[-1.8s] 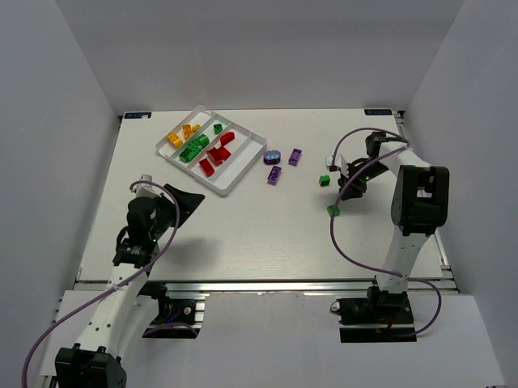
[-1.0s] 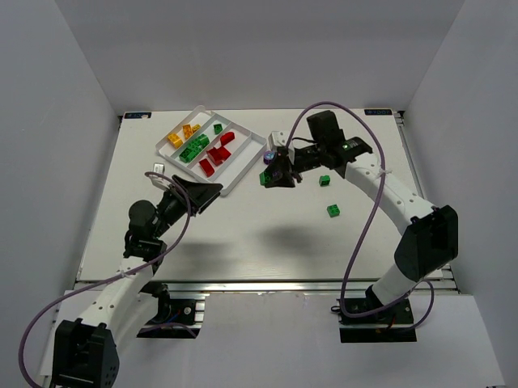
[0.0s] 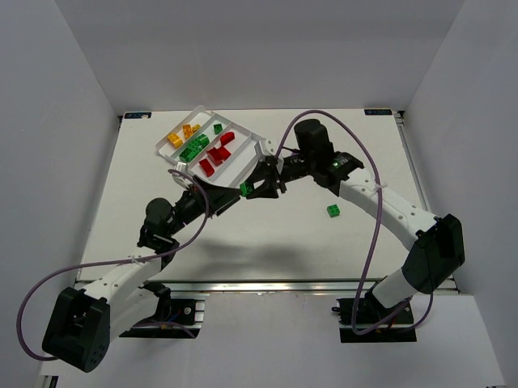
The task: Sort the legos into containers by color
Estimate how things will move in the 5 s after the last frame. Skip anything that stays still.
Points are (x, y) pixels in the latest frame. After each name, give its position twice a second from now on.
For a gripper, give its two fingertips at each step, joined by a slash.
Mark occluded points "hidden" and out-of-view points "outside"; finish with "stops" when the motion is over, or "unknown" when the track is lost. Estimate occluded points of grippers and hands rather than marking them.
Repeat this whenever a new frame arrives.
green lego brick: (246, 188) (245, 190) (243, 199) (246, 200) (246, 200) (246, 200) (247, 200) hidden hidden (190, 141) (191, 149)
robot's left gripper: (239, 196)/(241, 190) (243, 192)/(243, 189) (245, 190)/(247, 185) (244, 193)/(249, 190) (244, 194)/(248, 191) (245, 198)/(250, 195) (246, 200)/(249, 199) (240, 189)/(244, 187) (191, 139)/(197, 136) (187, 138)/(194, 135) (185, 143)/(200, 136)
robot's right gripper: (245, 195)/(243, 184) (243, 197)/(240, 186) (241, 207)/(238, 196) (244, 206)/(243, 196) (244, 206)/(242, 196) (244, 206)/(242, 196) (245, 205)/(243, 195) (249, 204)/(248, 177) (292, 178)/(292, 177) (301, 189)/(306, 175) (304, 189)/(314, 168)

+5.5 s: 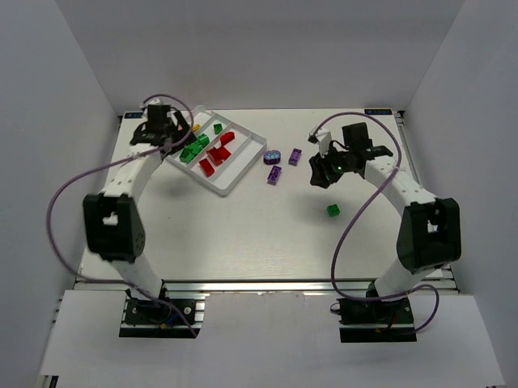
green lego brick: (333, 210) (333, 210) (327, 206) (320, 201) (314, 197) (288, 202) (277, 204) (275, 202) hidden hidden hidden
robot's left gripper: (169, 150)/(190, 139) (158, 189)/(177, 172) (165, 205)/(182, 188) (173, 204)/(188, 188) (202, 196)/(213, 184) (245, 201)/(256, 195) (260, 200)/(270, 196) (267, 200)/(277, 197) (271, 199)/(279, 197) (274, 199)/(278, 198) (243, 178)/(248, 176)
robot's right gripper: (311, 183)/(318, 174) (326, 205)/(342, 196) (328, 215)/(343, 208) (331, 211)/(339, 207) (309, 198)/(313, 192) (282, 208)/(281, 198) (274, 210)/(272, 199) (272, 206)/(271, 195) (268, 205)/(267, 194) (266, 203)/(266, 193) (276, 206)/(282, 180)

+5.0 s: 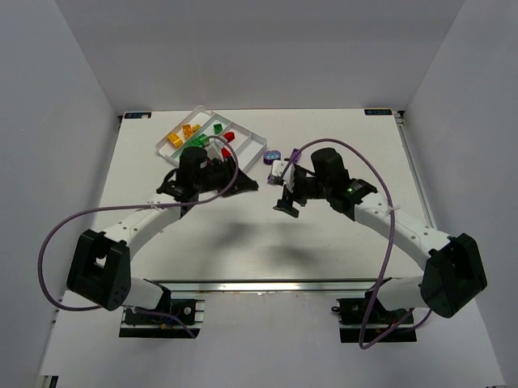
robot's left gripper: (253, 187)/(257, 185) (208, 129)/(214, 126) (204, 123)/(209, 120) (203, 125)/(212, 121) (201, 122)/(207, 119) (173, 151)/(186, 145) (164, 197)/(179, 187) (164, 206)/(178, 195) (164, 207)/(178, 196) (170, 203)/(184, 193) (198, 188)/(208, 180)
robot's right gripper: (273, 206)/(278, 180) (291, 190)/(291, 190) (298, 187)/(298, 187) (302, 188)/(302, 187) (302, 182)/(306, 177) (306, 169)/(317, 164) (317, 178)/(331, 172) (319, 183)/(333, 177) (319, 182)/(331, 177) (320, 181)/(328, 178) (307, 175)/(314, 171)

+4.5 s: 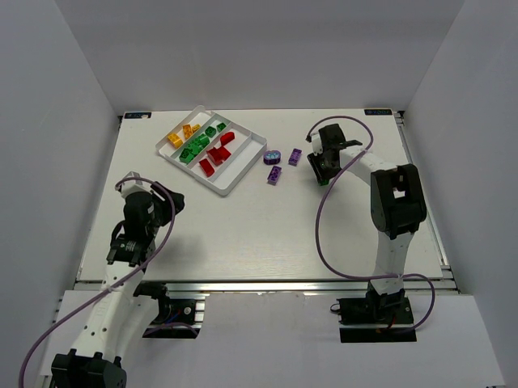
green lego brick: (323, 180) (315, 177) (293, 164) (273, 177) (264, 178) (260, 175) (259, 172) (257, 174) hidden (195, 138) (197, 139)
robot's left gripper: (167, 206)/(181, 195) (193, 191)/(205, 183) (219, 177)/(223, 169) (250, 177)/(252, 170) (256, 177)/(258, 171) (259, 174)/(258, 169) (259, 171)/(258, 168) (253, 169)/(254, 166) (203, 137)/(209, 133) (191, 139)/(198, 136) (194, 138)/(200, 135)
robot's right gripper: (320, 181)/(329, 178) (312, 179)/(320, 175) (290, 167)/(293, 159) (270, 181)/(270, 170) (261, 181)/(261, 170) (257, 178)/(257, 167) (256, 176)/(257, 164) (258, 186)/(261, 158) (276, 173)/(276, 173) (287, 173)/(287, 173) (289, 174)/(289, 174)

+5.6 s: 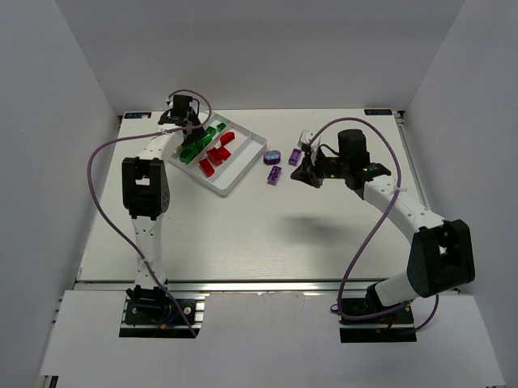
purple lego brick: (295, 157) (295, 157) (295, 157) (295, 157) (295, 157) (295, 156) (294, 149) (262, 136) (242, 145) (244, 149) (241, 158)
robot's left gripper: (191, 142)/(201, 136) (186, 136)/(201, 129) (154, 158)/(175, 143) (149, 196)/(169, 178) (151, 210)/(169, 191) (150, 210)/(168, 191) (149, 210)/(168, 191) (149, 210)/(168, 191) (149, 210)/(168, 191) (152, 209)/(171, 191) (176, 195)/(187, 185)
robot's right gripper: (291, 176)/(291, 175) (288, 185)/(296, 167) (283, 158)/(301, 150) (289, 151)/(308, 149) (289, 156)/(307, 155) (291, 157)/(301, 156) (287, 145)/(294, 144) (251, 139)/(257, 136) (242, 148)/(247, 144) (241, 150)/(250, 143) (246, 155)/(258, 142)

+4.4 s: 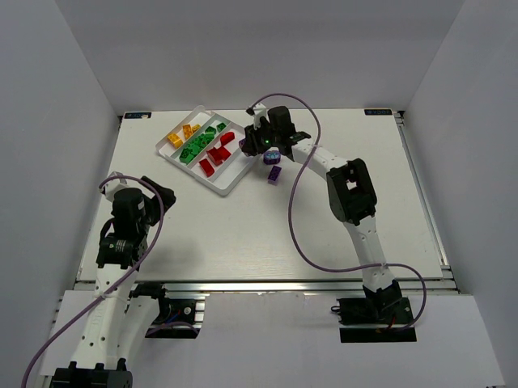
purple lego brick: (244, 147) (241, 158) (243, 157) hidden (244, 157) (244, 157) (244, 157) (244, 157) hidden (244, 157) (244, 157)
purple lego brick: (274, 175) (274, 175) (274, 175) (274, 175) (274, 175) hidden hidden hidden hidden hidden (230, 171)
robot's left gripper: (151, 209)/(170, 191) (167, 201)/(181, 186) (222, 184)/(234, 179) (260, 165)/(278, 166) (266, 168)/(284, 172) (265, 170)/(281, 174) (267, 174)/(278, 177) (268, 171)/(277, 173) (234, 157)/(243, 159) (219, 165)/(228, 167) (216, 161)/(233, 164)
robot's right gripper: (243, 149)/(249, 145) (239, 152)/(253, 140) (288, 138)/(289, 137) (304, 158)/(313, 150) (309, 161)/(319, 152) (309, 163)/(319, 155) (309, 165)/(319, 157) (309, 165)/(319, 156) (309, 170)/(315, 164) (307, 174)/(314, 167) (305, 173)/(312, 164)

